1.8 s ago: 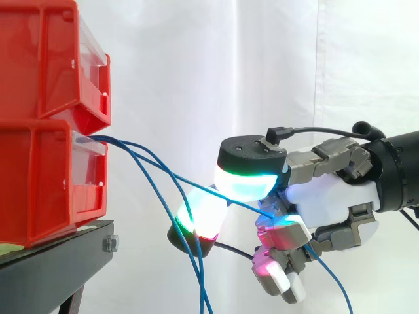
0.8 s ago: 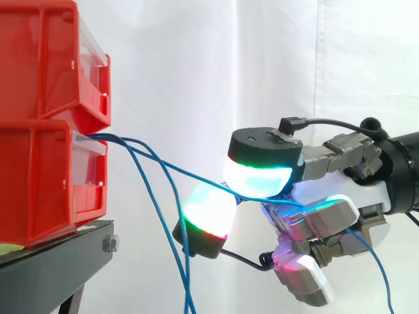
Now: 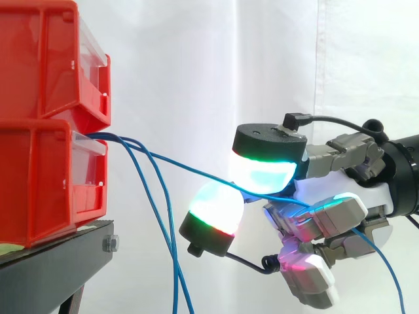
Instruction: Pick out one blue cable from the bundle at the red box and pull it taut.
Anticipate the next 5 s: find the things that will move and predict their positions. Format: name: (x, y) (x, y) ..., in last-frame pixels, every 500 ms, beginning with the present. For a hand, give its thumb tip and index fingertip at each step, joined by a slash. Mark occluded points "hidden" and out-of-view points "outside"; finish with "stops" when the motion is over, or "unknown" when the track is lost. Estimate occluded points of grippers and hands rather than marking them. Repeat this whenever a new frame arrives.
blue cable: (270, 198) (264, 190) (264, 183) (267, 188) (268, 193) (272, 197) (274, 196) (276, 196) (278, 195) stops
five-fingered robot hand: (256, 186)/(221, 192) (246, 183)/(225, 194) (247, 169)/(225, 194) (253, 175)/(227, 192) (255, 182)/(227, 192) (257, 185)/(227, 192) (261, 185)/(230, 191) (264, 186)/(233, 191) (270, 185)/(239, 190) (278, 185)/(250, 188) (282, 185)/(254, 189)

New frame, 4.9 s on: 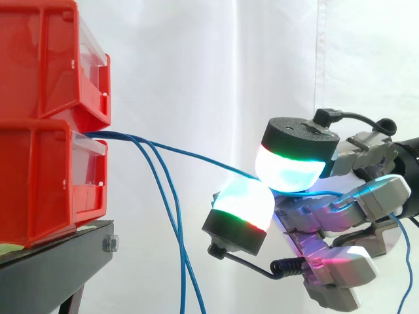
blue cable: (280, 194) (282, 195) (267, 209) (267, 190) (272, 173) (281, 159) stops
five-fingered robot hand: (280, 184)/(252, 188) (290, 189)/(263, 193) (301, 217)/(276, 219) (308, 204)/(282, 204) (304, 183)/(280, 185) (292, 157)/(267, 157) (289, 151)/(264, 150) stops

